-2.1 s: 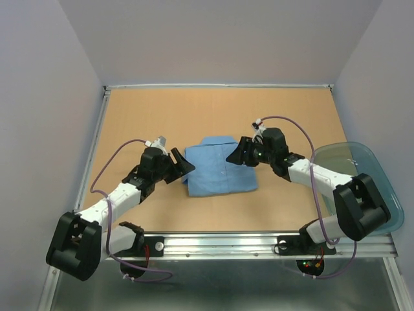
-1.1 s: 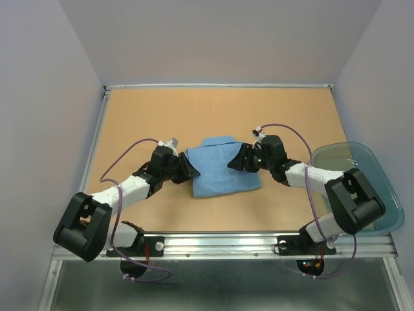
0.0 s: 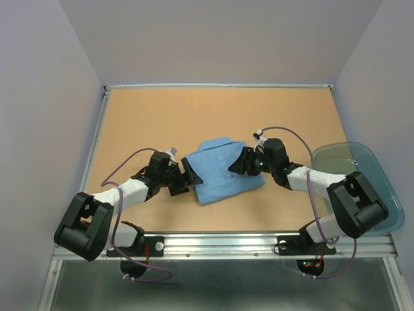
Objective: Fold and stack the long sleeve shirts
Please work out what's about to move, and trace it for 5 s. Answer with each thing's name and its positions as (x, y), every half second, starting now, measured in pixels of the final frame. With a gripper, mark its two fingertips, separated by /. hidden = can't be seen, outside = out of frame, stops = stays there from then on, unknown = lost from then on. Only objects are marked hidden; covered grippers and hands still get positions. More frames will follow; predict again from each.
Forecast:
robot's left gripper: (189, 189)/(202, 181) (187, 181)/(199, 174) (196, 182)/(204, 178) (205, 185)/(206, 184) (206, 190)/(211, 185) (203, 190)/(212, 181) (200, 196)/(212, 186) (208, 196)/(217, 189) (214, 189)/(219, 185) (212, 199)/(221, 191) (204, 193)/(214, 183)
robot's right gripper: (228, 169)/(235, 169) (228, 170)/(236, 170) (228, 170)/(236, 171) (226, 171)/(233, 173) (226, 170)/(233, 172) (224, 173)/(231, 173) (229, 166)/(238, 167) (232, 167)/(242, 167) (231, 168)/(240, 168) (229, 173)/(237, 172) (222, 183)/(228, 182)

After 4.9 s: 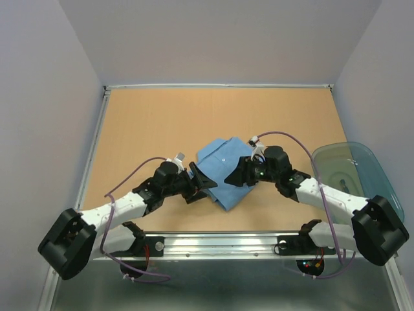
folded blue collared shirt: (228, 172) (228, 172) (230, 173) (227, 170) (227, 170) (227, 168) (226, 162) (226, 162) (226, 162) (223, 161) (223, 160)
robot's left gripper: (206, 194)/(216, 184) (198, 167)/(206, 161) (200, 175)/(205, 171) (194, 161)/(199, 157) (199, 140)/(213, 136) (204, 172)/(218, 168) (185, 141)/(202, 139) (206, 168)/(225, 169) (221, 175)/(239, 184) (229, 176)/(243, 190) (236, 167)/(248, 182)
robot's right gripper: (224, 181)/(230, 180) (213, 191)/(216, 191) (212, 200)/(214, 201) (215, 197)/(218, 197) (250, 157)/(253, 159) (256, 171)/(259, 174) (248, 175)/(253, 178) (256, 168)/(268, 173) (259, 173)/(270, 179) (258, 176)/(259, 176) (255, 171)/(255, 171)

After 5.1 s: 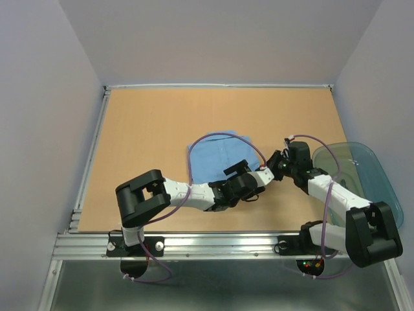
folded blue collared shirt: (223, 160) (221, 161) (218, 163) (215, 166) (215, 169) (215, 170) (224, 162) (247, 141) (266, 130) (261, 146) (243, 160)
robot's left gripper: (238, 167)/(248, 184) (236, 167)/(245, 179) (235, 177)/(236, 178) (230, 179)/(232, 180) (231, 183)/(232, 184) (232, 183)/(233, 184) (226, 179)/(236, 189) (206, 141)/(226, 148) (183, 139)/(204, 144) (177, 146)/(197, 149) (169, 155)/(188, 155)
robot's right gripper: (255, 171)/(255, 171) (254, 171)/(254, 171) (250, 166)/(259, 173) (246, 166)/(257, 177) (238, 161)/(247, 174) (227, 165)/(233, 174) (232, 166)/(232, 166) (246, 146)/(246, 146) (290, 102)/(290, 102) (238, 151)/(238, 151) (218, 167)/(227, 159)

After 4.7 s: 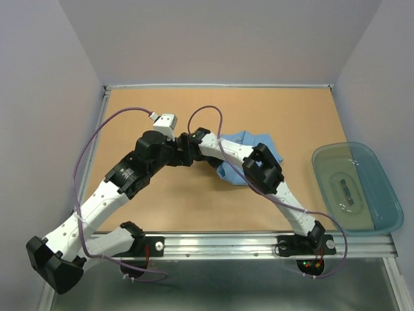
folded blue collared shirt: (248, 157) (241, 161) (240, 162) (240, 162) (240, 162) (240, 162) (240, 162) (240, 162) (239, 163) (236, 164) (227, 169)
robot's left gripper: (174, 148)/(194, 151) (166, 159)/(184, 157) (158, 158)/(176, 151) (194, 164)/(210, 160) (204, 167)/(218, 164) (205, 167)/(218, 165) (205, 169)/(218, 167) (206, 171)/(217, 169) (207, 170)/(219, 168) (210, 171)/(215, 170) (201, 174)/(201, 174)
robot's right gripper: (231, 159)/(231, 159) (212, 172)/(224, 159) (225, 141)/(245, 134) (272, 143)/(284, 149) (267, 146)/(278, 153) (262, 151)/(272, 155) (262, 152)/(272, 156) (263, 155)/(275, 157) (263, 156)/(270, 158) (255, 160)/(255, 160) (249, 169)/(249, 169)

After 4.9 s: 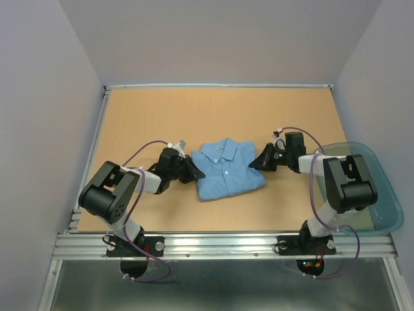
robot's left gripper: (203, 175)/(204, 175) (197, 174)/(198, 173) (185, 157)/(199, 153) (201, 168)/(210, 165) (197, 169)/(207, 165) (210, 186)/(217, 183) (199, 182)/(207, 177) (193, 148)/(206, 145) (184, 152)/(199, 148) (172, 175)/(189, 169) (172, 178)/(188, 172)
robot's right gripper: (249, 166)/(249, 166) (249, 168)/(252, 171) (251, 153)/(258, 157) (237, 164)/(243, 167) (244, 165)/(249, 167) (234, 192)/(237, 195) (240, 182)/(243, 185) (245, 173)/(250, 176) (248, 175)/(253, 179) (252, 177)/(260, 185) (248, 176)/(256, 185)

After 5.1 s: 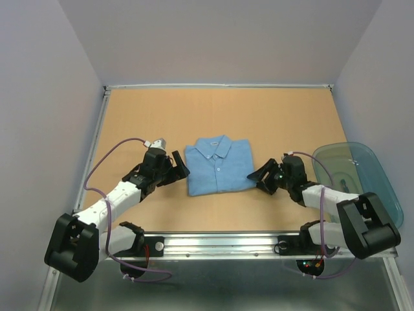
folded blue collared shirt: (219, 166) (215, 163) (242, 141) (272, 121) (279, 119) (286, 117) (293, 115) (294, 115) (294, 115) (295, 112) (296, 105)
robot's left gripper: (172, 178)/(189, 172) (171, 177)/(188, 171) (166, 164)/(184, 160) (160, 155)/(178, 152) (159, 154)/(177, 150) stops
robot's right gripper: (248, 176)/(254, 184) (250, 173)/(250, 173) (263, 130)/(263, 130) (308, 122)/(308, 122) (329, 121)/(329, 121) (328, 111)/(335, 122) (292, 103)/(303, 105) (270, 126)/(280, 125) (263, 129)/(274, 128) (283, 125)/(297, 126) (282, 119)/(294, 122)

